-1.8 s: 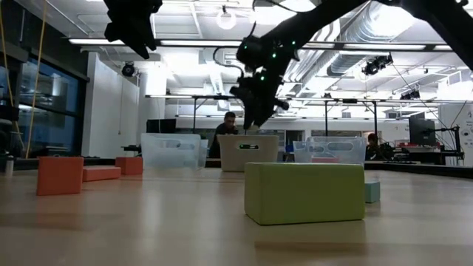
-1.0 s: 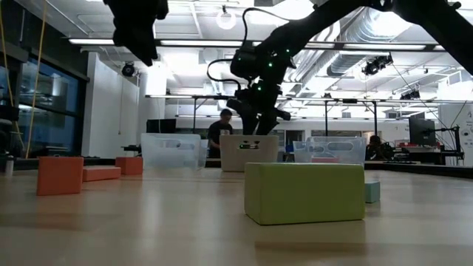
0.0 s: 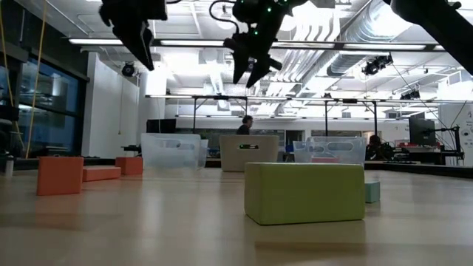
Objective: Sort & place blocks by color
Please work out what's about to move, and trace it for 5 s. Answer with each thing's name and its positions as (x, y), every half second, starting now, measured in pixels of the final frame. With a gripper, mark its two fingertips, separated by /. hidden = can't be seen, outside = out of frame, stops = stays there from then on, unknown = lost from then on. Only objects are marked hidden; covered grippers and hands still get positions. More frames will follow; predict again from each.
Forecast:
thick red block: (129, 166) (129, 166) (129, 166) (129, 166) (129, 166) (130, 166) (131, 166) (147, 143) (173, 110) (207, 58) (228, 1)
robot's left gripper: (152, 70)/(147, 66) (147, 80)/(130, 78) (146, 109)/(125, 109) (148, 137)/(125, 137) (144, 150)/(121, 151) (143, 165)/(121, 167) (137, 165)/(129, 166) (139, 151)/(134, 150) (178, 110)/(174, 109) (211, 55)/(210, 53) outside
robot's right gripper: (235, 83)/(247, 87) (243, 81)/(253, 84) (245, 78)/(256, 80) (245, 78)/(256, 80) (245, 78)/(256, 80) (245, 78)/(255, 80) (246, 78)/(256, 80) (252, 67)/(262, 70) (263, 15)/(272, 27) outside/(274, 7) outside

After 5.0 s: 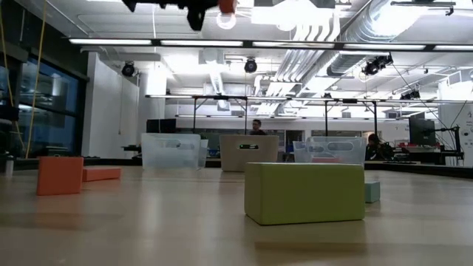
thick red block: (228, 1) hidden hidden hidden hidden hidden hidden (278, 7) (294, 55) (312, 100) (328, 131)
robot's left gripper: outside outside outside outside outside outside outside outside (225, 4)/outside (218, 26)/(218, 11) (218, 27)/(218, 11)
robot's right gripper: outside outside outside outside outside outside outside (272, 13)/(276, 16) (294, 66)/(298, 66) (316, 115)/(321, 114) (328, 140)/(334, 140)

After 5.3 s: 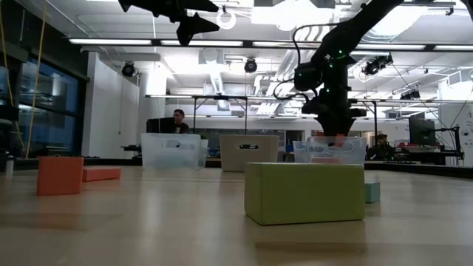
thick red block: (336, 140) (334, 146) (332, 151) stops
robot's left gripper: (218, 27)/(218, 11) (218, 27)/(218, 11) (218, 27)/(218, 11) (215, 35)/(215, 21) (211, 42)/(211, 29) (211, 42)/(212, 27) (215, 36)/(214, 19) stops
robot's right gripper: (331, 146)/(337, 146) (330, 151)/(339, 151) (327, 136)/(339, 137) (306, 96)/(319, 100) (328, 71)/(342, 78) (390, 50)/(394, 58) outside outside outside outside outside

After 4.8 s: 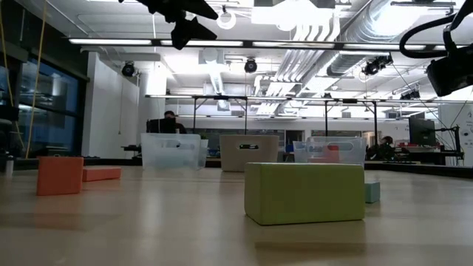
green cylinder block: hidden hidden hidden (432, 128) (353, 119) (274, 111) hidden hidden hidden hidden hidden
robot's left gripper: (216, 36)/(217, 20) (216, 36)/(217, 20) (216, 36)/(217, 19) (216, 36)/(217, 20) (216, 38)/(217, 23) (196, 63)/(198, 55) (191, 68)/(193, 61) (191, 68)/(193, 62) (176, 77)/(178, 69) (148, 82)/(156, 72) (112, 99)/(127, 92)
robot's right gripper: outside outside outside (418, 117)/(419, 125) (293, 83)/(299, 91) (254, 98)/(261, 104) (250, 122)/(257, 126) (243, 126)/(253, 130) (244, 106)/(254, 111) (258, 93)/(266, 96) (269, 95)/(276, 97)

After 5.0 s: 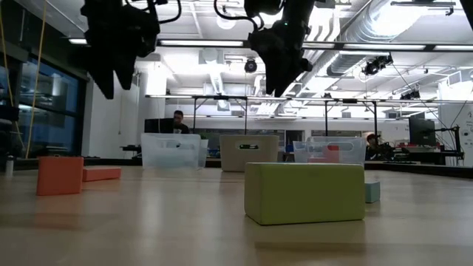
flat red block: (99, 174) (99, 174) (99, 174) (100, 174) (101, 174) (101, 174) (109, 160) (160, 84) (174, 72) (194, 57) (196, 61)
robot's left gripper: (112, 99)/(127, 92) (92, 118)/(112, 113) (83, 141)/(108, 134) (82, 170)/(108, 164) (74, 183)/(99, 182) (79, 185)/(91, 185) (89, 168)/(94, 167) (149, 95)/(152, 89) (166, 82)/(167, 79) (187, 69)/(188, 67) (189, 72)/(189, 71)
robot's right gripper: (269, 95)/(276, 97) (270, 95)/(277, 98) (270, 95)/(277, 98) (270, 95)/(277, 98) (270, 95)/(277, 98) (270, 95)/(276, 98) (269, 93)/(275, 97) (258, 85)/(264, 93) (212, 36)/(221, 58) (207, 38)/(219, 59) (208, 39)/(219, 60)

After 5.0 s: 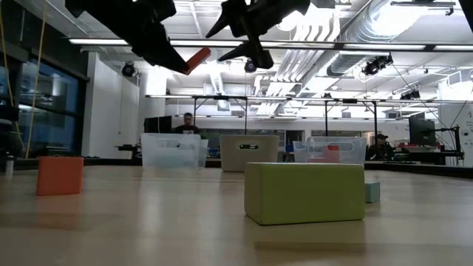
flat red block: (196, 61) (209, 58) (216, 56) (218, 57) (232, 66) (266, 85) (300, 103) (314, 124) (314, 142) (315, 149) (316, 156)
robot's left gripper: (189, 72)/(189, 71) (200, 72)/(199, 71) (208, 64)/(208, 63) (207, 65)/(207, 65) (208, 64)/(207, 65) (202, 67)/(201, 69) (200, 69)/(202, 69) (199, 70)/(203, 67) (199, 70)/(203, 67) (195, 75)/(198, 72) (191, 78)/(194, 76)
robot's right gripper: (208, 39)/(219, 60) (210, 41)/(221, 61) (214, 51)/(224, 67) (216, 57)/(218, 60) (218, 62)/(220, 66) (257, 95)/(260, 97) (306, 110)/(308, 110) (310, 127)/(312, 127) (310, 143)/(314, 142) (312, 140)/(322, 139) (301, 93)/(313, 96)

